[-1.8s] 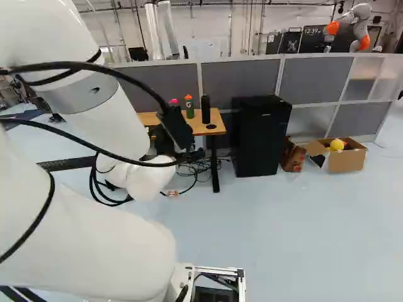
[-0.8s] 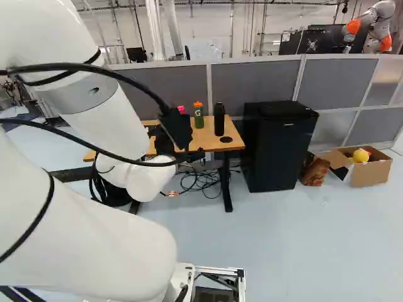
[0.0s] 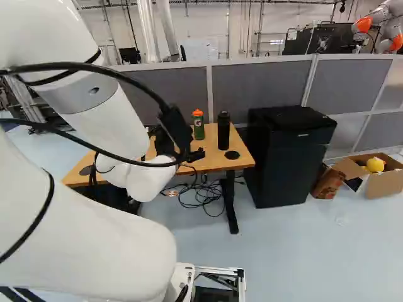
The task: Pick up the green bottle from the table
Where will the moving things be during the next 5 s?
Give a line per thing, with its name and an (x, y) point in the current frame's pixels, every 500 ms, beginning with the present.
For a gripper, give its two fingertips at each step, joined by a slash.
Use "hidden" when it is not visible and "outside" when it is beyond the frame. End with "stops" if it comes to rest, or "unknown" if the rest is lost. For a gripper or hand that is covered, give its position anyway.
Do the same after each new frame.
black robot gripper: (173, 153)/(203, 152) (174, 147)/(203, 146) (176, 141)/(203, 140) (179, 134)/(205, 133) (182, 127)/(206, 125) (184, 118)/(207, 117) (186, 112)/(208, 111) (187, 109)/(209, 108) (189, 109)/(209, 109) (190, 116)/(210, 115) (192, 117)/(209, 116)

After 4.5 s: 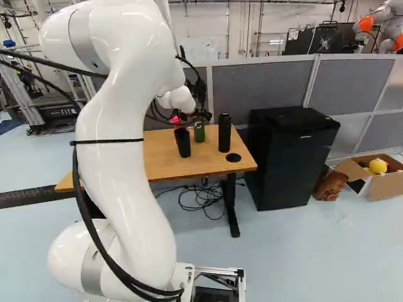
green bottle with orange cap: (199, 126) (199, 126) (200, 126) (201, 125) (200, 121) (200, 113) (200, 108) (200, 103) (199, 100) (198, 101) (197, 102)
black robot gripper: (190, 116)/(210, 115) (192, 117)/(209, 116) (193, 118)/(208, 117) (195, 117)/(207, 116) (195, 111)/(207, 111) (195, 105)/(207, 104) (194, 99)/(207, 98) (193, 94)/(207, 93) (192, 90)/(207, 89) (191, 91)/(206, 91) (189, 93)/(205, 92)

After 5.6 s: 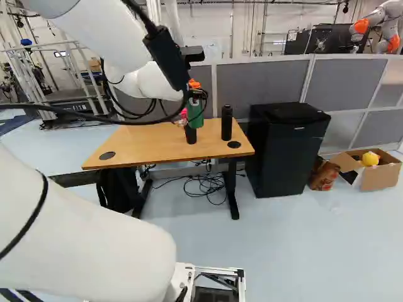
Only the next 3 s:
green bottle with orange cap: (195, 104) (194, 106) (194, 111) (192, 123) (190, 138) (187, 151) (186, 157)
black robot gripper: (187, 94)/(204, 94) (186, 96)/(203, 95) (186, 102)/(203, 101) (185, 114)/(201, 113) (183, 129)/(198, 128) (181, 143)/(195, 142) (179, 150)/(194, 149)

